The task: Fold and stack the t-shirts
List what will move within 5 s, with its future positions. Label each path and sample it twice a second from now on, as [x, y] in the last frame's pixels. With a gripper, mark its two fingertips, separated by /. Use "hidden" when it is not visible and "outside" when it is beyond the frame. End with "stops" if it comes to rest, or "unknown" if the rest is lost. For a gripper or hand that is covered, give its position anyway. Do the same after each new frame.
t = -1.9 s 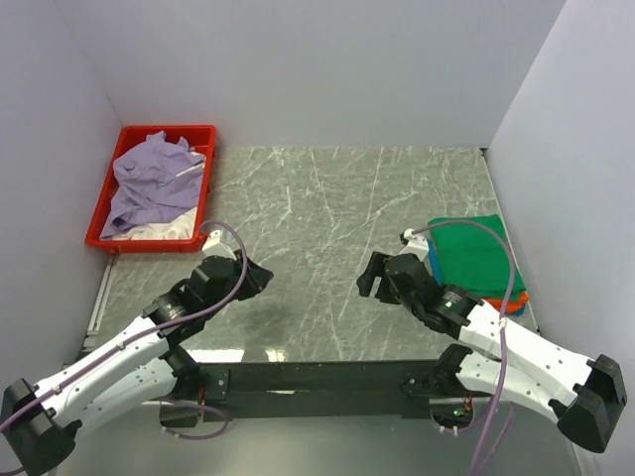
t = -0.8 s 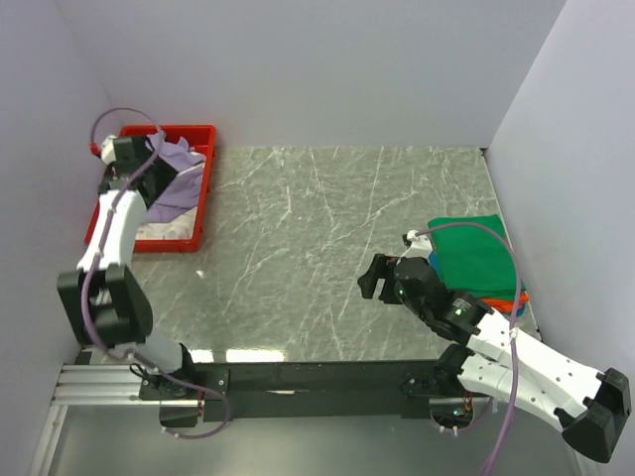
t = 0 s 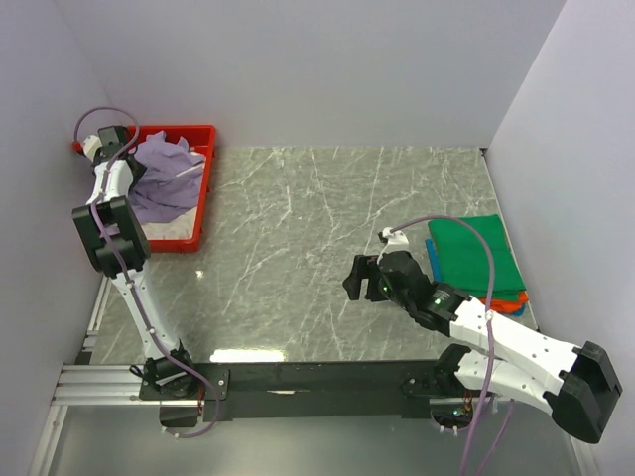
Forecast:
purple t-shirt: [154, 184] [156, 181] [162, 142] [256, 180] [276, 225] [312, 238] [319, 239] stops
robot's left gripper: [130, 188]/[137, 178] [135, 169]/[135, 169] [156, 83]/[156, 83] [276, 139]/[276, 139] [355, 234]/[355, 234] [393, 220]/[398, 219] [319, 223]/[335, 216] [244, 235]/[253, 228] [233, 247]/[241, 240] [231, 251]/[240, 244] [231, 260]/[241, 251]
robot's right gripper: [344, 283]/[370, 280] [344, 283]/[370, 280] [342, 274]/[368, 272] [349, 266]/[374, 266] [355, 289]/[378, 295] [358, 291]/[380, 300] [339, 294]/[358, 298] [321, 298]/[340, 301] [345, 300]/[345, 300] [389, 302]/[389, 302] [402, 303]/[402, 303]

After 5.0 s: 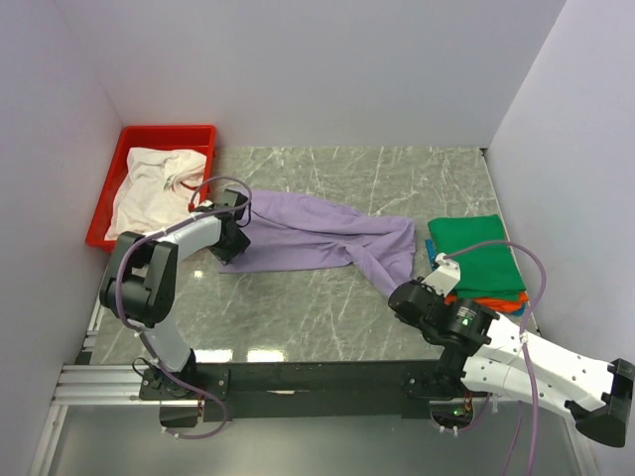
robot's left gripper: [231, 261]/[241, 251] [237, 254]/[240, 251] [233, 247]/[242, 238] [236, 256]/[248, 245] [244, 250]/[244, 249] [241, 244]/[242, 243] [228, 272]/[237, 265] [234, 256]/[242, 249] [248, 246]/[260, 237] [258, 253]/[271, 244] [266, 254]/[270, 251]
robot's right gripper: [402, 303]/[402, 303] [411, 300]/[411, 300] [417, 297]/[417, 297] [420, 293]/[420, 293] [420, 293]/[420, 293] [416, 294]/[416, 294] [409, 300]/[409, 300] [408, 300]/[408, 300] [417, 302]/[417, 302] [421, 304]/[421, 304] [423, 305]/[423, 305]

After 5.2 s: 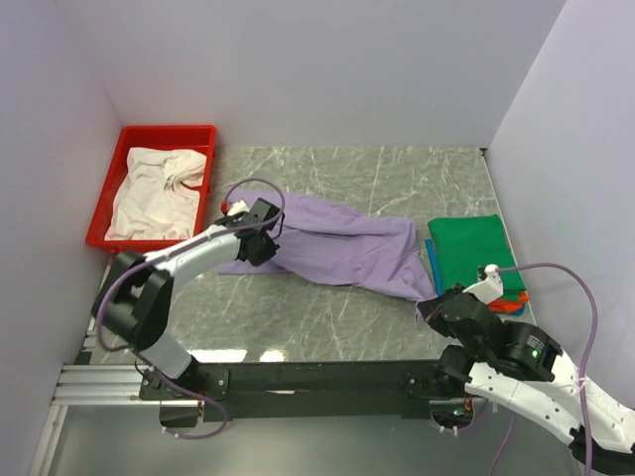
purple t-shirt: [324, 243] [321, 249] [320, 249] [320, 249] [320, 250] [319, 250] [319, 250] [319, 249] [317, 244] [314, 223] [311, 202]
robot's left gripper: [269, 257]/[269, 257] [251, 309]/[262, 300] [236, 284]/[249, 271] [229, 287]/[243, 275] [214, 312]/[228, 297] [216, 298]/[229, 282] [218, 300]/[231, 285] [222, 285]/[222, 285] [208, 237]/[208, 237] [178, 183]/[178, 183] [196, 139]/[196, 139]
robot's right gripper: [420, 304]/[420, 304] [412, 303]/[412, 303] [409, 301]/[409, 301] [407, 300]/[407, 300] [404, 302]/[404, 302] [402, 302]/[402, 302] [402, 302]/[402, 302] [404, 302]/[404, 302] [427, 287]/[427, 287] [489, 231]/[489, 231] [503, 141]/[503, 141]

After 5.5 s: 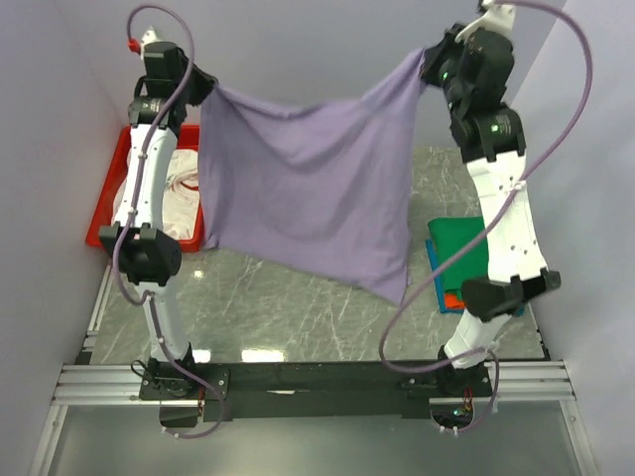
purple t-shirt: [309, 179] [322, 80] [310, 191] [309, 218] [307, 226] [308, 230] [310, 233] [313, 229] [314, 221] stops
robot's left gripper: [214, 79]/[214, 79] [160, 44]/[160, 44] [204, 207]/[204, 207] [198, 250]/[198, 250] [191, 272]/[191, 272] [196, 281]/[196, 281] [198, 280]/[200, 278] [206, 254]/[208, 251] [205, 249]/[208, 246] [203, 251]/[205, 248] [201, 243]/[201, 243]
robot's right gripper: [429, 49]/[429, 49] [496, 37]/[496, 37] [417, 231]/[417, 231] [379, 307]/[379, 307] [387, 316]/[387, 316] [419, 310]/[419, 310] [402, 295]/[402, 295] [390, 240]/[390, 240] [395, 217]/[395, 217] [400, 207]/[400, 207] [413, 204]/[413, 204]

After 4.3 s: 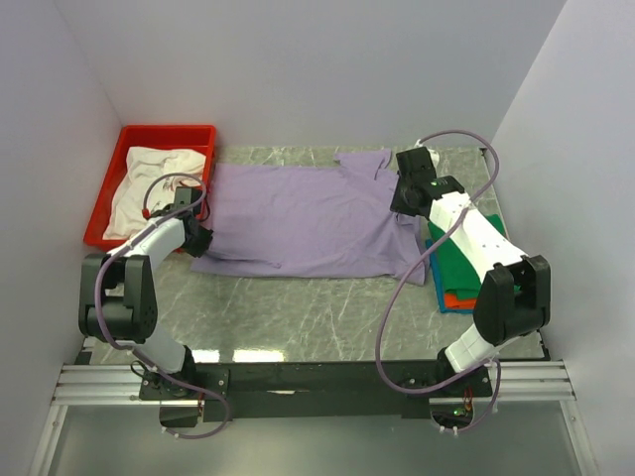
stack of folded green, orange and blue shirts: [476, 264] [476, 264] [476, 264] [476, 264] [476, 264] [476, 264] [478, 264] [483, 264] [488, 264] stops
robot's left gripper: [202, 251]/[205, 248] [202, 248]/[203, 246] [200, 238]/[200, 238] [203, 238]/[206, 232] [203, 239]/[213, 221] [207, 260]/[217, 243] [207, 265]/[218, 249] [207, 270]/[217, 254] [199, 275]/[208, 260] [192, 279]/[201, 264] [193, 281]/[201, 266]
robot's right gripper: [400, 209]/[400, 209] [409, 203]/[409, 203] [415, 206]/[415, 206] [408, 198]/[408, 198] [401, 192]/[415, 196] [411, 237]/[426, 245] [429, 257]/[441, 268] [443, 259]/[453, 271] [429, 267]/[439, 278] [418, 275]/[424, 281] [432, 268]/[432, 268]

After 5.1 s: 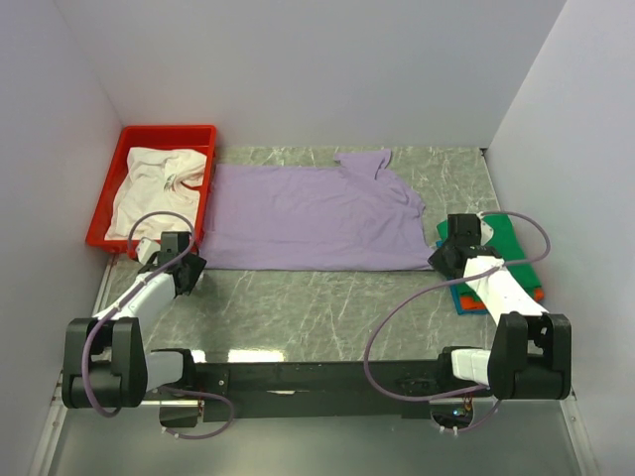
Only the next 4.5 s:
purple t-shirt: [316, 216] [316, 217] [316, 217] [316, 220] [316, 230] [317, 240] [317, 248] stops
robot's left gripper: [191, 282]/[200, 266] [191, 279]/[199, 263] [193, 270]/[200, 255] [197, 265]/[197, 264] [194, 271]/[194, 271] [188, 292]/[188, 292] [185, 317]/[192, 294] [184, 284]/[195, 266] [191, 273]/[198, 265] [199, 275]/[205, 266]
robot's right gripper: [436, 265]/[436, 265] [426, 266]/[435, 274] [423, 276]/[431, 284] [426, 270]/[431, 276] [438, 272]/[438, 272] [445, 283]/[445, 283] [436, 284]/[453, 307] [405, 255]/[428, 270] [396, 243]/[415, 254] [391, 239]/[409, 249]

